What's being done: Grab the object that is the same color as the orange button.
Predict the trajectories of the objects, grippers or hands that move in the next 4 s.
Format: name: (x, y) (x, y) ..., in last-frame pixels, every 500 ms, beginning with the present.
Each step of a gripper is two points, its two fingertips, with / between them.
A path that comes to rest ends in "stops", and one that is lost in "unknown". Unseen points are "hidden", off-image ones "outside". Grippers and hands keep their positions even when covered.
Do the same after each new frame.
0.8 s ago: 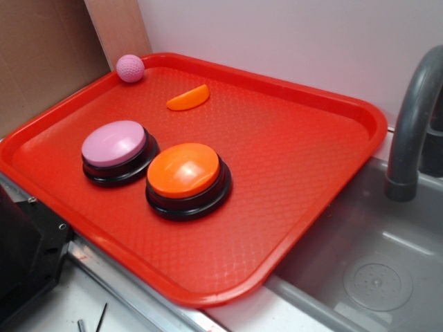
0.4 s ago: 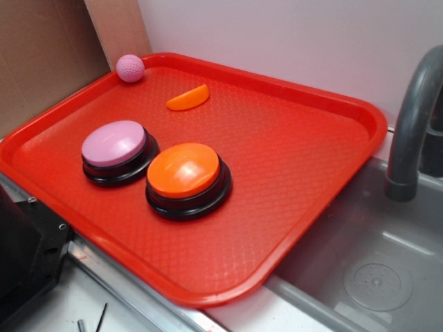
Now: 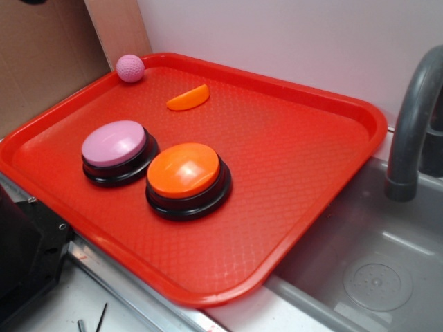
orange toy fruit slice: (188, 98) (188, 98) (188, 98) (188, 98) (188, 98) (188, 98) (190, 100) (189, 99) (176, 60)
robot's right gripper: outside outside/(123, 19) (145, 32)/(159, 57) (169, 63)/(175, 87) (179, 83)/(183, 107) (186, 94)/(188, 119) (189, 101)/(190, 116) (189, 102)/(190, 114) (171, 65)/(180, 74)

